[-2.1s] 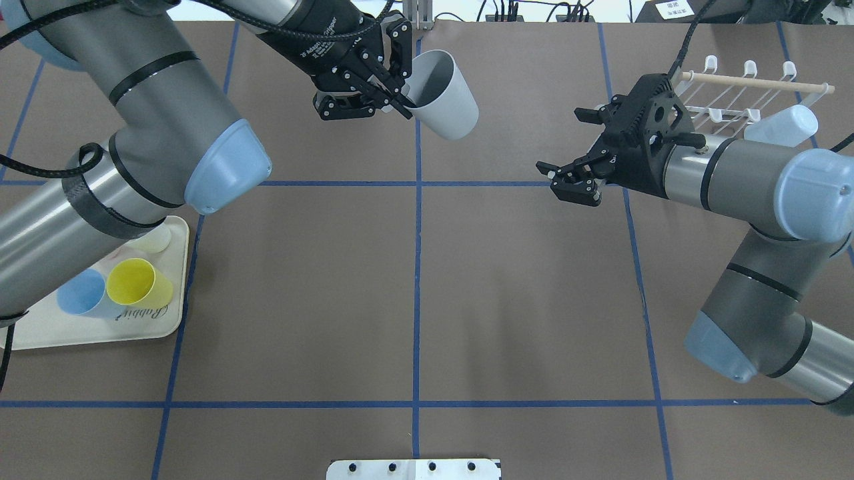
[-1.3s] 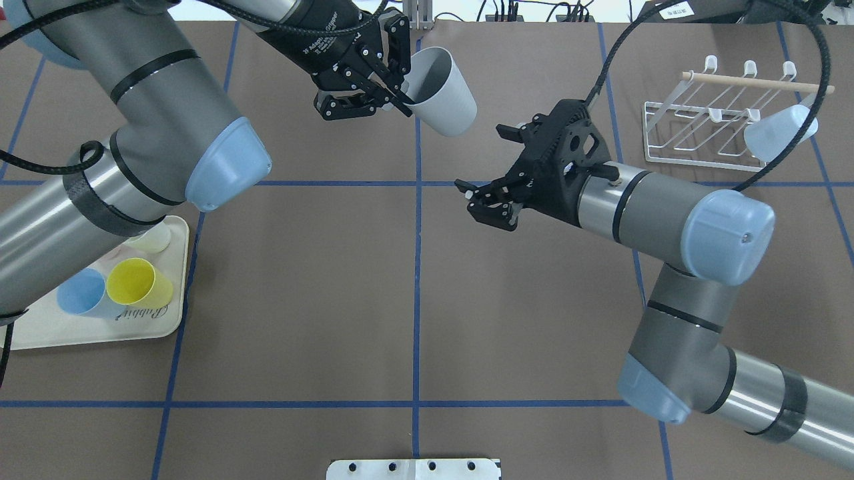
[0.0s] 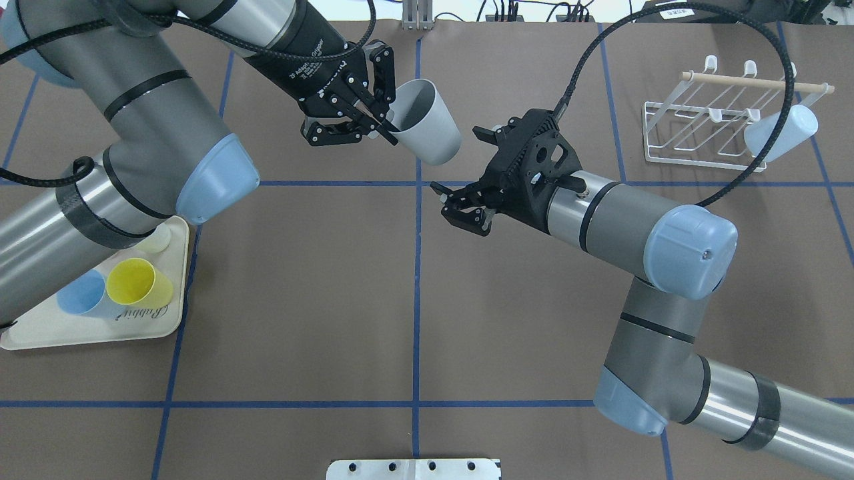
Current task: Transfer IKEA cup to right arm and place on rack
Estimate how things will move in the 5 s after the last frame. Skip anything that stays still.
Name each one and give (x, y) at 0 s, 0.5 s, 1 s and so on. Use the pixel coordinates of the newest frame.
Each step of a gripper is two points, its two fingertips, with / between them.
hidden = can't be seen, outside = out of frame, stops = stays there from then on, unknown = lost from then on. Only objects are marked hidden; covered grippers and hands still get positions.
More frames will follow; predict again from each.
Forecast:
grey cup: (426, 121) (430, 126) (431, 127) (426, 123) (426, 125) (426, 127) (427, 129) (431, 138) (436, 149) stops
robot's left gripper: (396, 139)/(397, 138) (399, 141)/(400, 140) (402, 146)/(404, 145) (389, 138)/(391, 137) (387, 141)/(388, 140) (390, 143)/(391, 142) (392, 145)/(393, 143) (397, 152)/(398, 151) (403, 163)/(404, 162) stops
robot's right gripper: (433, 184)/(472, 134) (431, 183)/(470, 132) (426, 186)/(466, 135) (435, 192)/(474, 140) (434, 190)/(474, 136) (430, 190)/(471, 136) (427, 197)/(467, 143) (423, 198)/(464, 144) (421, 196)/(462, 142) (420, 193)/(459, 143) (421, 187)/(452, 147)

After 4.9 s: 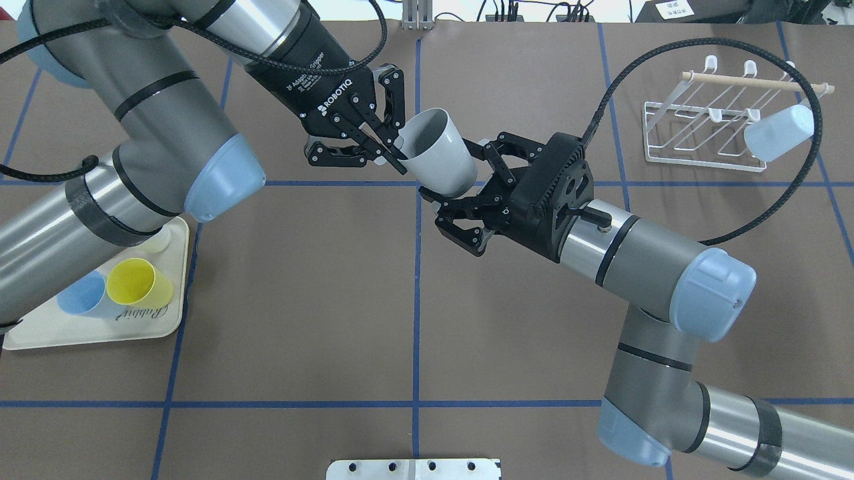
grey cup: (438, 155) (439, 151) (438, 152) (453, 152) (504, 132) (568, 99) (671, 70) (758, 51) (785, 55) (798, 72) (797, 81)
robot's left gripper: (405, 168)/(407, 167) (405, 168)/(408, 166) (371, 168)/(420, 118) (347, 143)/(401, 85) (314, 130)/(362, 80) (277, 131)/(328, 96) (229, 149)/(284, 126) (220, 156)/(275, 134) (214, 163)/(269, 141) stops
robot's right gripper: (421, 189)/(454, 146) (422, 186)/(451, 149) (423, 187)/(452, 150) (442, 188)/(471, 153) (499, 168)/(526, 137) (575, 129)/(603, 97) (698, 92)/(722, 50) (811, 56)/(806, 12) (842, 54)/(813, 22) (832, 76)/(803, 46) (822, 88)/(794, 58)

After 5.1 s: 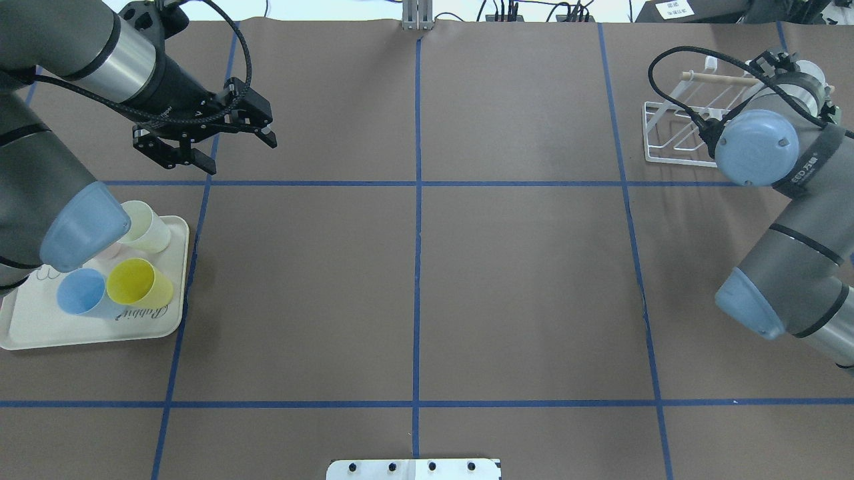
grey cup: (795, 83) (787, 90) (782, 96) (776, 100) hidden hidden hidden hidden hidden (741, 132) (741, 132)
robot's left gripper: (217, 166)/(272, 142) (217, 166)/(272, 142) (218, 166)/(273, 143) (218, 167)/(273, 143) (219, 169)/(275, 146) (219, 169)/(275, 146) (219, 169)/(275, 146) (218, 169)/(274, 145) (202, 167)/(259, 148) (119, 179)/(182, 180) (68, 213)/(125, 221)
robot's right gripper: (819, 90)/(791, 61) (809, 98)/(781, 70) (806, 102)/(777, 74) (798, 103)/(770, 76) (798, 106)/(769, 79) (800, 115)/(760, 78) (796, 110)/(757, 72) (781, 98)/(753, 50) (724, 118)/(734, 58) (650, 126)/(691, 77) (606, 130)/(654, 92)

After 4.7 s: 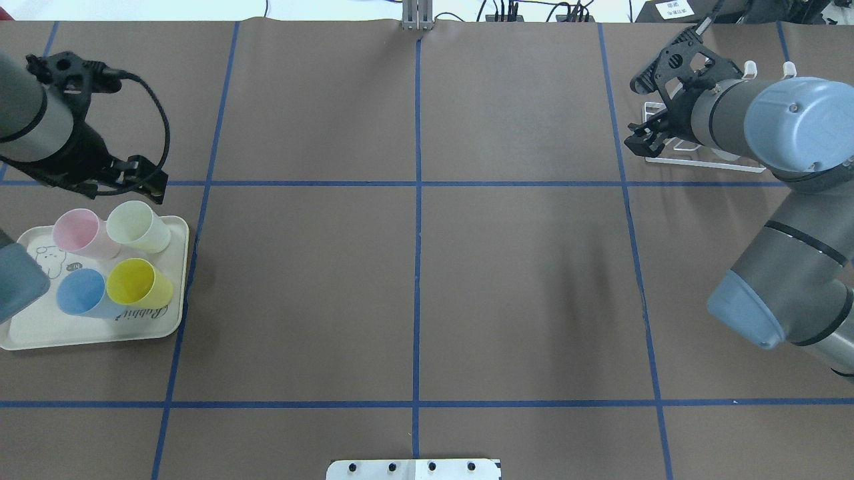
pink cup: (88, 235) (88, 235) (88, 235) (88, 235) (88, 235) (88, 235) (88, 235) (89, 234) (75, 220) (72, 190) (124, 149)
robot's left gripper: (88, 197)/(150, 203) (49, 218)/(103, 227) (20, 215)/(71, 220) (23, 218)/(74, 221) (27, 230)/(76, 231) (31, 233)/(75, 234) (51, 235)/(67, 235) (60, 232)/(61, 232) (42, 217)/(43, 217) (20, 198)/(21, 197) (84, 148)/(85, 148)
robot's right gripper: (626, 129)/(672, 86) (594, 129)/(643, 95) (585, 132)/(634, 100) (583, 132)/(632, 101) (582, 133)/(631, 102) (581, 135)/(629, 104) (580, 136)/(629, 105) (579, 136)/(627, 105) (576, 137)/(624, 106) (572, 142)/(620, 110) (547, 148)/(592, 115)

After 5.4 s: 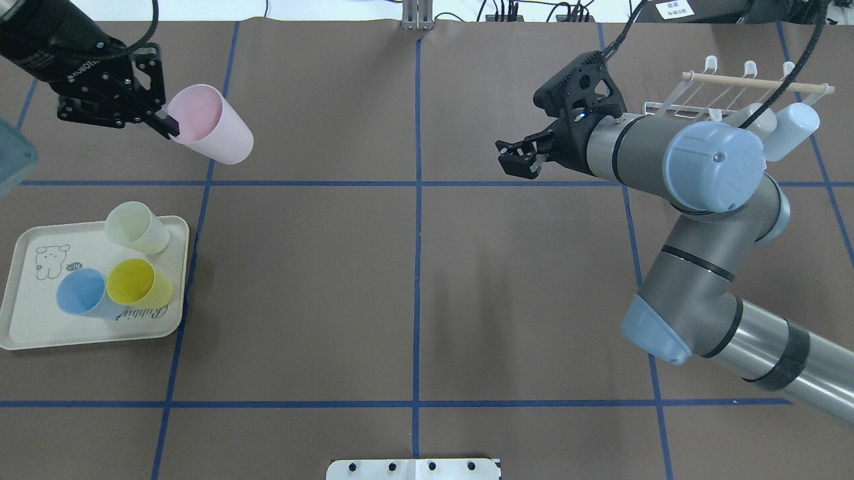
pink cup: (211, 124) (263, 113) (309, 86) (327, 89) (348, 107) (373, 137) (382, 145) (386, 151) (386, 151) (386, 151) (409, 135)
robot's left gripper: (174, 132)/(175, 132) (241, 119)/(242, 118) (279, 98)/(280, 97) (297, 103)/(298, 102) (326, 126)/(327, 125) (345, 152)/(346, 151) (356, 161)/(357, 160) (357, 162)/(358, 161) (357, 163)/(360, 159) (327, 173)/(371, 118) (303, 156)/(352, 99)
robot's right gripper: (500, 147)/(543, 111) (422, 148)/(467, 109) (389, 163)/(436, 121) (372, 179)/(423, 138) (367, 187)/(418, 146) (366, 187)/(417, 145) (366, 186)/(415, 145) (366, 183)/(406, 150) (368, 180)/(404, 150) (373, 180)/(408, 150) (405, 168)/(436, 137)

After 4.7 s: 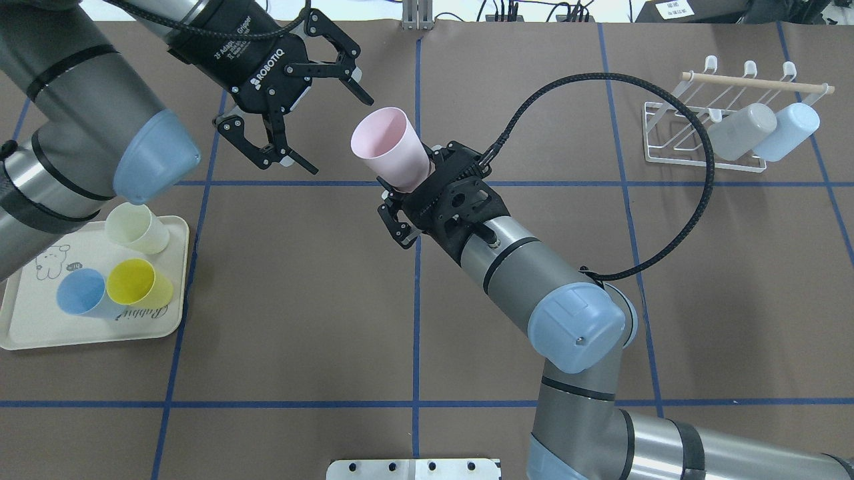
pink cup: (391, 149) (437, 123) (506, 101) (590, 88) (673, 75) (722, 79) (737, 86) (741, 88) (741, 94) (739, 95) (734, 101)
robot's left gripper: (317, 168)/(367, 106) (289, 146)/(337, 94) (244, 143)/(296, 108) (190, 154)/(249, 136) (180, 161)/(240, 144) (174, 169)/(233, 152) stops
robot's right gripper: (382, 179)/(416, 148) (433, 157)/(462, 125) (517, 133)/(538, 95) (611, 115)/(618, 72) (706, 87)/(690, 48) (760, 79)/(731, 48) (771, 85)/(740, 57) (775, 88)/(744, 61) (775, 94)/(745, 67) (768, 98)/(739, 72) (764, 102)/(736, 76)

